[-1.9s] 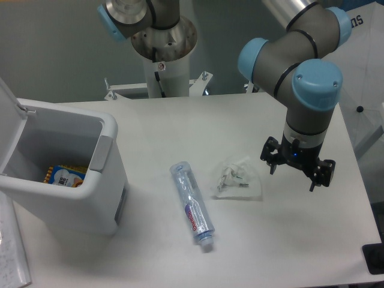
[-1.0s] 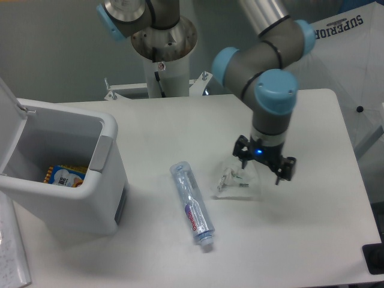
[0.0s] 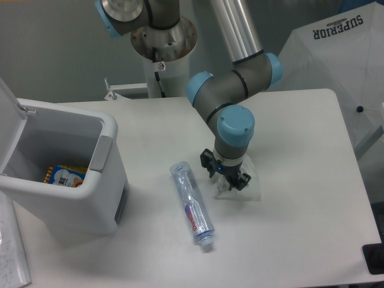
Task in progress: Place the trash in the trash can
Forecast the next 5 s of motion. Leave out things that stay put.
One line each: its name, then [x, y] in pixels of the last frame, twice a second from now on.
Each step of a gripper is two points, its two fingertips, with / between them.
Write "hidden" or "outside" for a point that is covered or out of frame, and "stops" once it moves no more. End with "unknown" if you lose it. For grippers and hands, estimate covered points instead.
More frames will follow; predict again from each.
clear plastic bag: [239, 179] [249, 179] [265, 179] [284, 182] [281, 186] [253, 187] [175, 171] [88, 157] [51, 152] [72, 172] [78, 177]
gripper: [229, 187]/[214, 177] [235, 178]/[235, 178] [254, 181]/[254, 181] [270, 181]/[270, 181] [276, 186]/[276, 186] [242, 182]/[242, 182] [152, 168]/[152, 168] [59, 145]/[59, 145] [26, 138]/[26, 138] [35, 147]/[10, 124] [53, 147]/[14, 114]

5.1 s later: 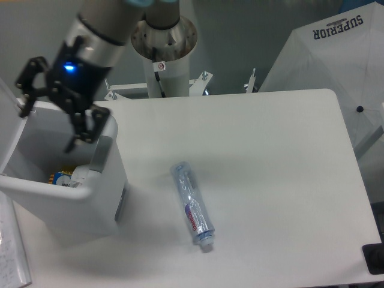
clear plastic water bottle: [193, 203] [193, 203] [193, 203] [193, 203] [193, 203] [193, 203] [193, 203] hidden hidden [194, 205] [164, 199]
gripper: [62, 148]/[22, 116] [196, 179]/[150, 162] [249, 214]/[212, 211] [261, 229]/[225, 232] [256, 238]/[222, 245] [236, 245]/[202, 252] [224, 237]/[194, 243] [213, 240]/[201, 242] [211, 240]/[204, 241] [217, 248]/[208, 249] [175, 218]/[162, 213]

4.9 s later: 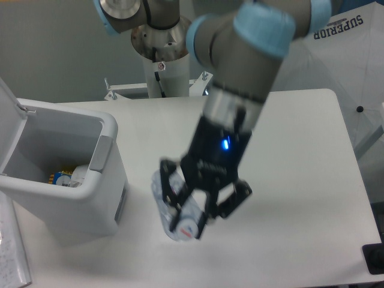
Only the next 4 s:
clear plastic water bottle: [176, 205] [122, 177] [66, 157] [41, 147] [58, 149] [68, 150] stops
gripper: [187, 233]/[175, 229] [138, 187]/[123, 180] [27, 165]/[14, 156] outside [20, 159]/outside [72, 167]/[26, 131] [219, 173]/[164, 149] [308, 171]/[258, 160] [318, 185]/[274, 179]

